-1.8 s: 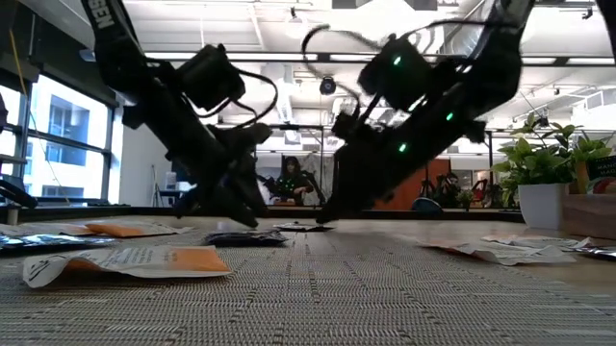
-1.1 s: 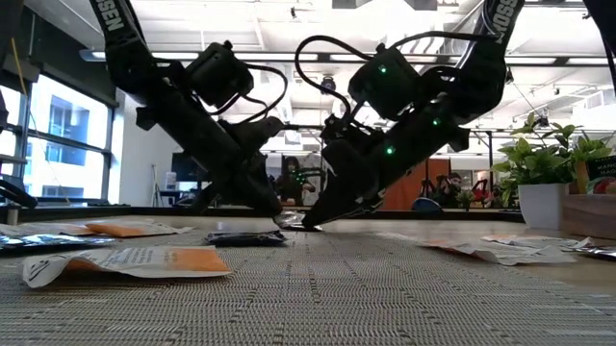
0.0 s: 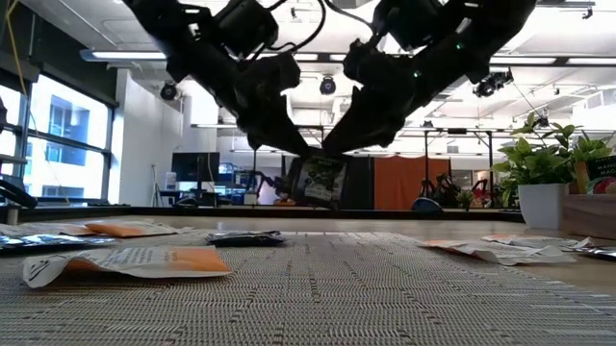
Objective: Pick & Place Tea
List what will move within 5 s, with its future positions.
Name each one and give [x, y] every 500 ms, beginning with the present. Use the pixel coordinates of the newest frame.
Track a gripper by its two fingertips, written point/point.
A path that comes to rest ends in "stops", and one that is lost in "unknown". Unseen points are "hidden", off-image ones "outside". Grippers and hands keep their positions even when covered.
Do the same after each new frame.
dark green tea packet: [320, 179] [322, 177] [395, 158] [515, 127] hidden hidden hidden hidden hidden hidden hidden
dark foil tea packet: [599, 252] [599, 252] [599, 252] [599, 252] [599, 252] [599, 252] [599, 252] [599, 252] [599, 252] [595, 251] [497, 214]
robot's left gripper: [309, 153]/[309, 153] [312, 151]/[312, 151] [306, 158]/[308, 154] [290, 169]/[297, 167] [290, 169]/[297, 167] [290, 169]/[297, 167] [290, 169]/[298, 166] [293, 170]/[300, 165] stops
robot's right gripper: [324, 147]/[326, 152] [329, 155]/[329, 155] [363, 174]/[363, 175] [483, 103]/[483, 103] outside outside outside [567, 105]/[567, 109] outside [599, 261]/[566, 256] [539, 230]/[534, 231]

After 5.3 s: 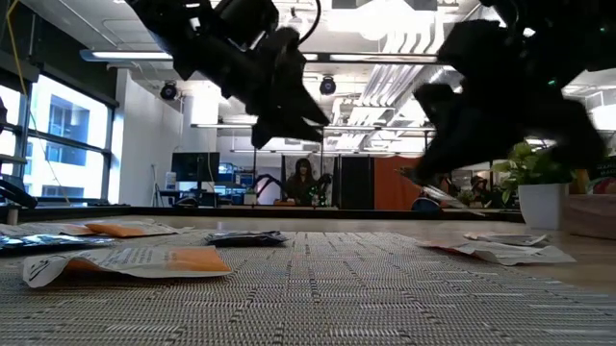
dark foil tea packet: [438, 192] [388, 174] [373, 164] [364, 152] [365, 130] [366, 109] [362, 53] [371, 34] [372, 31] [408, 68] [481, 100]
robot's left gripper: [323, 138]/[329, 123] [343, 125]/[348, 104] [348, 149]/[354, 130] [349, 146]/[355, 133] [350, 144]/[351, 143] [351, 101]/[351, 101] [358, 54]/[358, 54] [359, 32]/[359, 32] [358, 28]/[358, 28] [356, 69]/[360, 63] [338, 120]/[348, 114]
robot's right gripper: [420, 176]/[419, 175] [375, 157]/[374, 156] [363, 148]/[363, 148] [354, 132]/[354, 132] [356, 135]/[354, 130] [389, 112]/[393, 113] [370, 47]/[373, 55] [378, 30]/[381, 40] [379, 36]/[380, 38] [385, 65]/[386, 65] [481, 81]/[481, 81]

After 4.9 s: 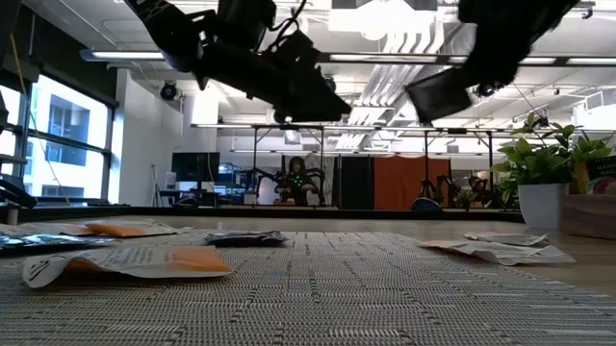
dark foil tea packet: [438, 97] [610, 108] hidden hidden hidden hidden hidden hidden hidden hidden hidden
robot's left gripper: [340, 118]/[350, 111] [336, 122]/[347, 115] [333, 127]/[344, 121] [331, 132]/[342, 126] stops
robot's right gripper: [447, 90]/[447, 90] outside outside outside outside outside outside outside [598, 155]/[598, 155] [451, 120]/[449, 121] [347, 137]/[344, 138]

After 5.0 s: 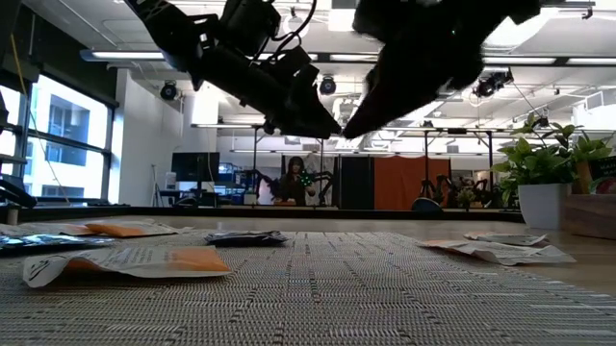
dark green tea packet: [246, 238] [246, 238] [246, 238] [247, 237] [299, 226] [385, 209] [442, 198] hidden hidden hidden hidden
grey woven placemat: [289, 286] [289, 286] [289, 286] [286, 286] [292, 286] [303, 286] [310, 286] stops
white and orange tea packet: [127, 264] [127, 264] [127, 264] [122, 264] [151, 263] [204, 260] [239, 259] stops
robot's left gripper: [330, 135]/[340, 130] [330, 135]/[340, 130] [331, 136]/[341, 131] [324, 121]/[333, 113] [295, 108]/[303, 101] [293, 116]/[301, 109] [297, 113]/[306, 101] stops
robot's right gripper: [347, 137]/[344, 138] [296, 174]/[297, 178] [271, 205]/[272, 207] [274, 250]/[275, 247] [312, 243]/[312, 242] [393, 169]/[392, 169] [481, 148]/[481, 148] outside outside outside outside

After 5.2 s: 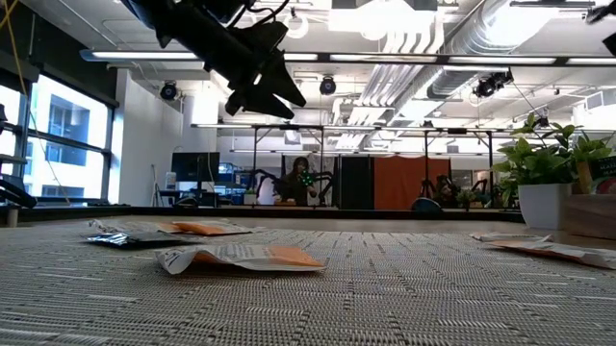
wooden tea box: [591, 216] [591, 216] [591, 216] [591, 216] [590, 216] [587, 216] [583, 216] [574, 216] stops
robot's right gripper: outside outside outside outside outside outside outside outside [583, 154]/[582, 154] [592, 167]/[586, 161] outside

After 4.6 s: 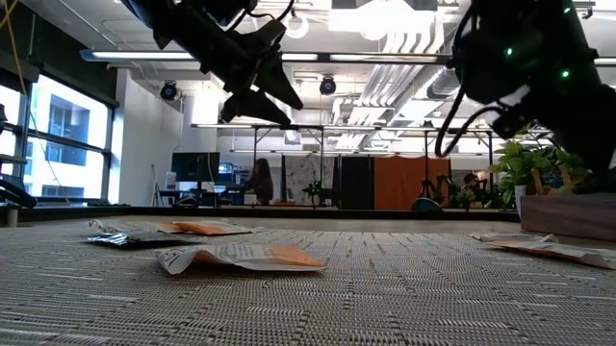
robot's left gripper: [290, 122]/[302, 108] [290, 122]/[302, 108] [289, 123]/[301, 109] [289, 123]/[301, 109] [289, 123]/[301, 109] [288, 123]/[301, 109] [288, 123]/[301, 109] [288, 123]/[301, 109] [284, 128]/[296, 114] [282, 124]/[294, 109] [217, 99]/[223, 83]
robot's right gripper: [603, 171]/[597, 165] outside outside outside outside [594, 189]/[594, 189] outside outside outside [459, 132]/[459, 132] [323, 85]/[320, 90]

